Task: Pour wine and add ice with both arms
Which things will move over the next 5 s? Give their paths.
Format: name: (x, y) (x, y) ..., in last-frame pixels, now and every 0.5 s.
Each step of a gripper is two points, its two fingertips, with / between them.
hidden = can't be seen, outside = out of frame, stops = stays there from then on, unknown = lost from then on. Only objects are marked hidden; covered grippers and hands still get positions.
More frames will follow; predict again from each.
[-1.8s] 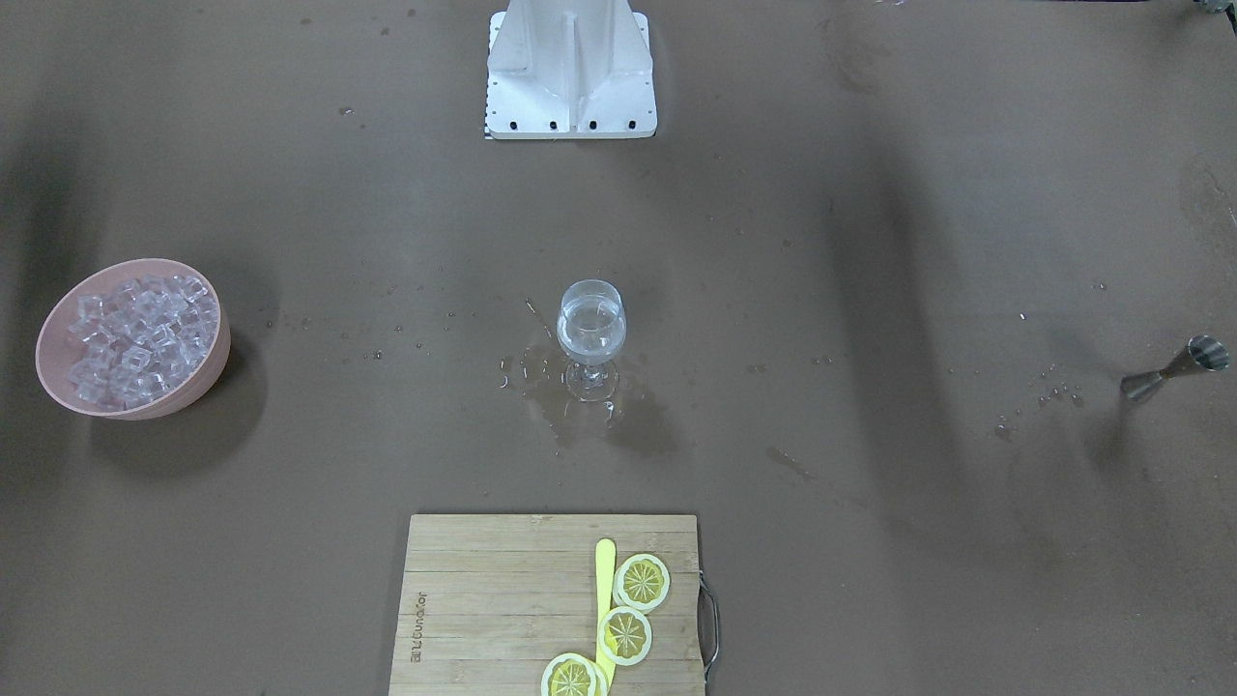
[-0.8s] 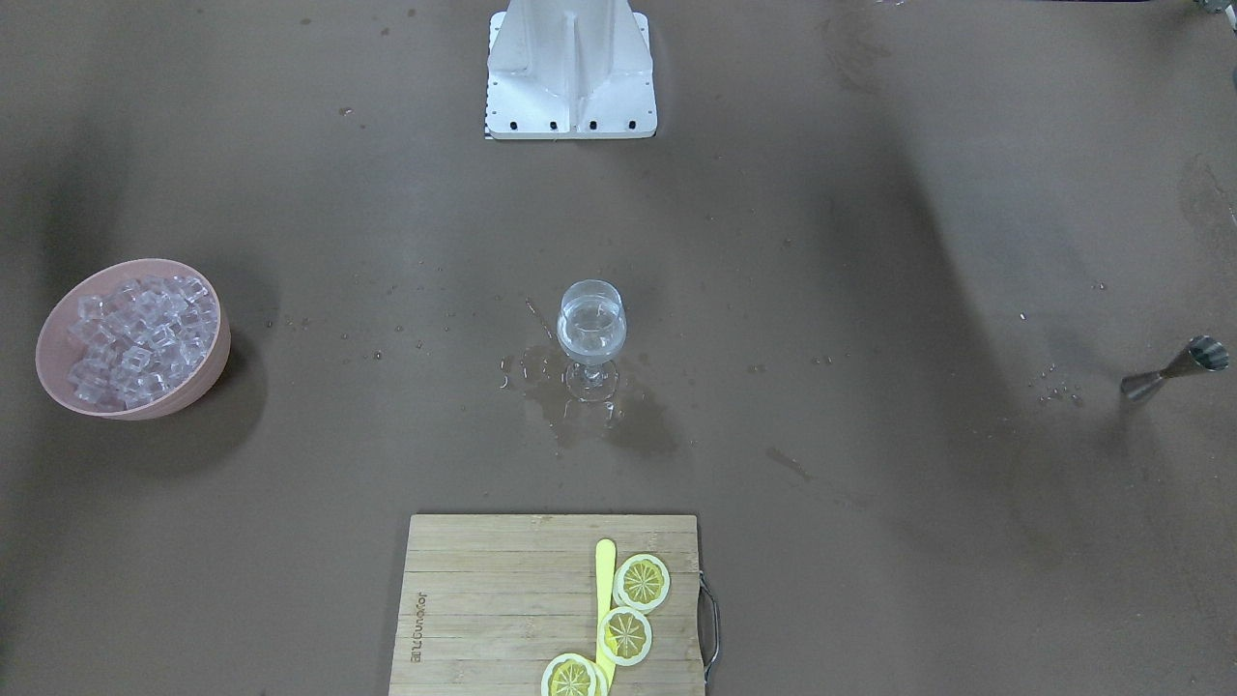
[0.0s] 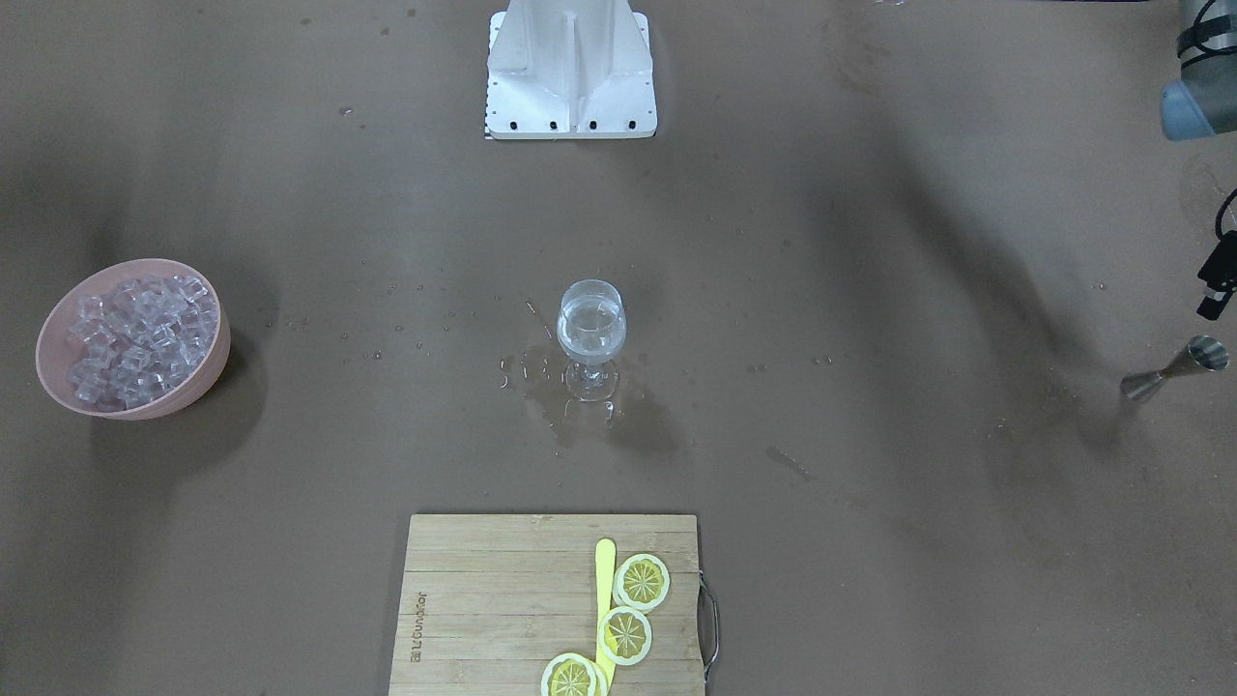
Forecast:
steel jigger: (1175, 367) (1175, 367) (1175, 367) (1175, 367) (1175, 367) (1176, 368) (1177, 369) (1188, 362) (1194, 355) (1183, 354) (1122, 344)
robot's left gripper: outside/(1205, 317) outside/(1177, 339) (1211, 349)/(1148, 354) (1202, 368)/(1139, 374) (1186, 384)/(1139, 388) (1181, 386)/(1146, 389) (1173, 387)/(1157, 388) (1170, 384)/(1154, 385) (1205, 375)/(1187, 375) (1201, 371)/(1178, 373) (1133, 382)/(1106, 386)
robot's right gripper: outside (57, 278)/outside (108, 297)/(24, 299) (145, 330)/(65, 330) (168, 354)/(98, 341) (167, 349)/(103, 333) (182, 337)/(122, 322) (191, 324)/(130, 311) (200, 307)/(139, 295) (207, 306)/(152, 295) (189, 305)/(151, 296)

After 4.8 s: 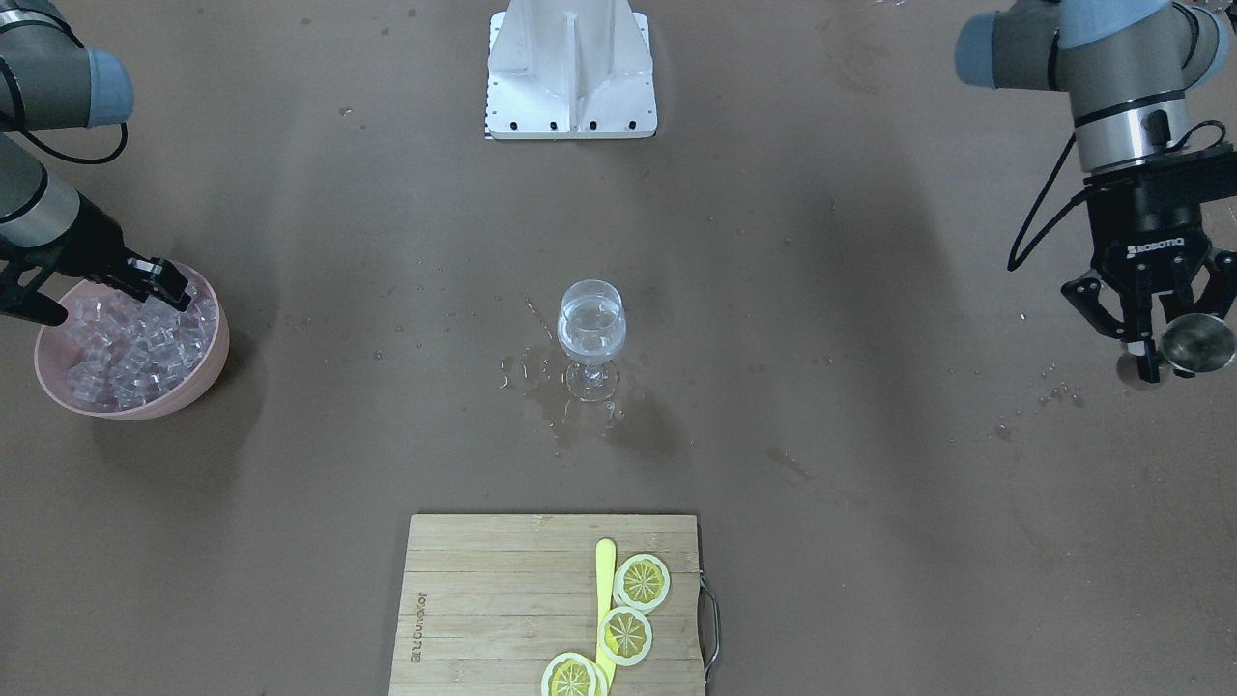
steel jigger: (1175, 354) (999, 322) (823, 291) (744, 281) (692, 277) (657, 276) (663, 279) (664, 273) (665, 267) (758, 296) (893, 341)
clear ice cube: (168, 315) (162, 313) (156, 310) (128, 306) (95, 301) (64, 296) (43, 291) (33, 284) (22, 277) (61, 271) (121, 266)
clear ice cube: (188, 290) (181, 288) (174, 287) (147, 281) (115, 274) (86, 267) (66, 262) (56, 255) (46, 248) (85, 242) (146, 237)
robot's left gripper: (1178, 375)/(1151, 379) (988, 365)/(962, 370) (828, 315)/(808, 320) (748, 293)/(730, 298) (693, 295)/(677, 300) (678, 295)/(663, 301) (685, 294)/(673, 301) (696, 293)/(686, 300) (691, 284)/(681, 292) (697, 249)/(681, 255) (851, 314)/(829, 317)
robot's right gripper: (192, 306)/(153, 298) (187, 303)/(156, 296) (176, 303)/(159, 299) (169, 306)/(153, 302) (129, 299)/(111, 296) (88, 288)/(67, 287) (70, 285)/(47, 286) (58, 283)/(36, 285) (49, 272)/(26, 273) (52, 256)/(27, 256) (121, 248)/(98, 246)

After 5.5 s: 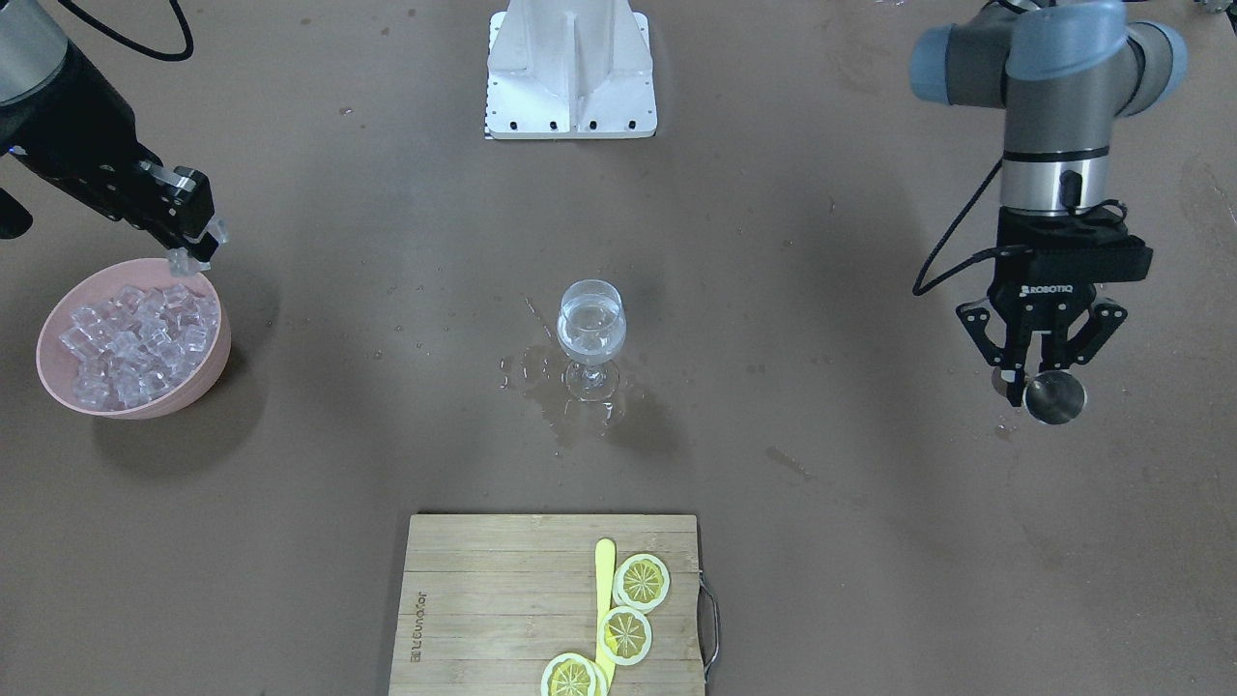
steel jigger: (1040, 391) (1085, 407) (1129, 415) (1169, 407) (1209, 399) (1200, 390) (1181, 380) (1168, 370) stops
clear ice cube: (186, 261) (291, 283) (384, 300) (453, 306) (521, 312) (558, 306) (588, 299) (580, 299) stops
clear ice cube: (213, 232) (317, 256) (409, 274) (477, 279) (544, 283) (581, 279) (612, 273) (601, 273) stops
robot's left gripper: (1034, 401)/(1011, 400) (1082, 422)/(1059, 420) (1125, 441)/(1104, 439) (1177, 431)/(1157, 428) (1223, 414)/(1203, 413) (1225, 400)/(1206, 399) (1174, 396)/(1157, 394) (1154, 389)/(1138, 388) (1153, 381)/(1134, 380) (1164, 355)/(1114, 348) (1194, 288)/(1128, 276)
robot's right gripper: (216, 257)/(195, 253) (317, 279)/(297, 273) (415, 294)/(396, 288) (493, 295)/(474, 288) (549, 310)/(529, 303) (582, 314)/(563, 307) (611, 297)/(592, 290) (600, 293)/(582, 287) stops

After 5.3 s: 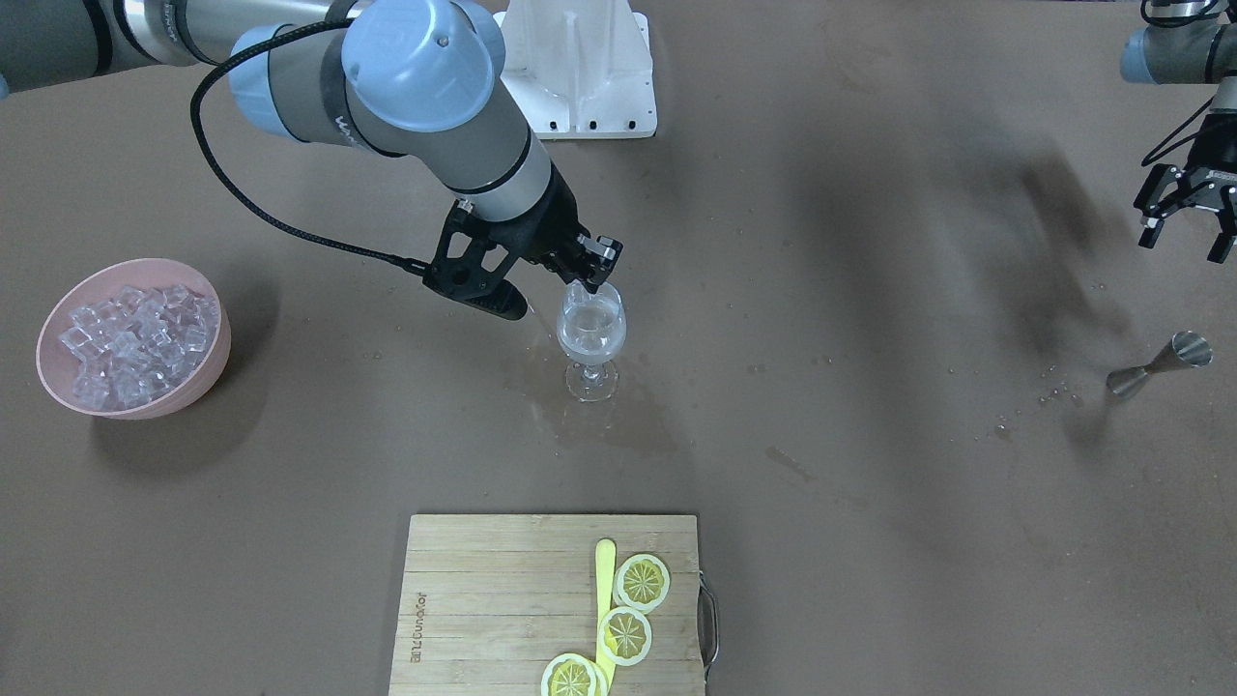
clear ice cube: (578, 294) (578, 294) (576, 295) (576, 300) (586, 316) (589, 325) stops
clear ice cube: (599, 267) (599, 267) (597, 269) (595, 271) (595, 271) (595, 271) (587, 268) (568, 262) (550, 255) stops
robot's left gripper: (1211, 262)/(1146, 249) outside outside outside outside outside outside outside outside outside outside
robot's right gripper: (599, 289)/(581, 284) (598, 288)/(580, 283) (596, 289)/(578, 284) (593, 291)/(575, 286) (593, 291)/(574, 285) (599, 293)/(568, 283) (592, 299)/(555, 288) (490, 344)/(418, 330) (276, 403)/(190, 396) (51, 418)/outside outside

